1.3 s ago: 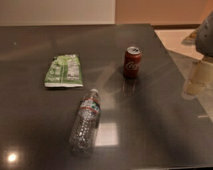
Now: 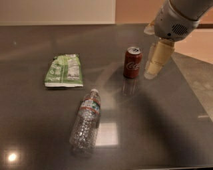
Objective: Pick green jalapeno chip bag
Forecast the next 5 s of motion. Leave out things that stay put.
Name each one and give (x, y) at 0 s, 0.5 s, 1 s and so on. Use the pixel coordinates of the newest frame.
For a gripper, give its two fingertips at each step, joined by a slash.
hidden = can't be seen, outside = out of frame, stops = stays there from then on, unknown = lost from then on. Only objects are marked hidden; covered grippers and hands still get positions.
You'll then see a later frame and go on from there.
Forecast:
green jalapeno chip bag: (65, 72) (65, 72) (65, 72) (65, 72) (65, 72) (65, 72) (65, 72) (63, 74) (62, 76) (61, 78) (61, 78)
robot gripper: (149, 77)/(147, 31) (125, 74)/(126, 33) (103, 75)/(108, 38) (88, 81)/(94, 45) (76, 85)/(82, 50) (69, 86)/(76, 53) (63, 88)/(69, 55) (65, 83)/(69, 62) (67, 78)/(70, 67) (69, 73)/(70, 69) (68, 70)/(70, 67)

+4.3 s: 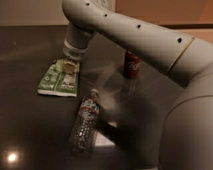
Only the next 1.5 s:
robot gripper: (69, 74)/(71, 69) (69, 71)/(70, 68) (68, 69)/(69, 66) (68, 67)/(69, 64)

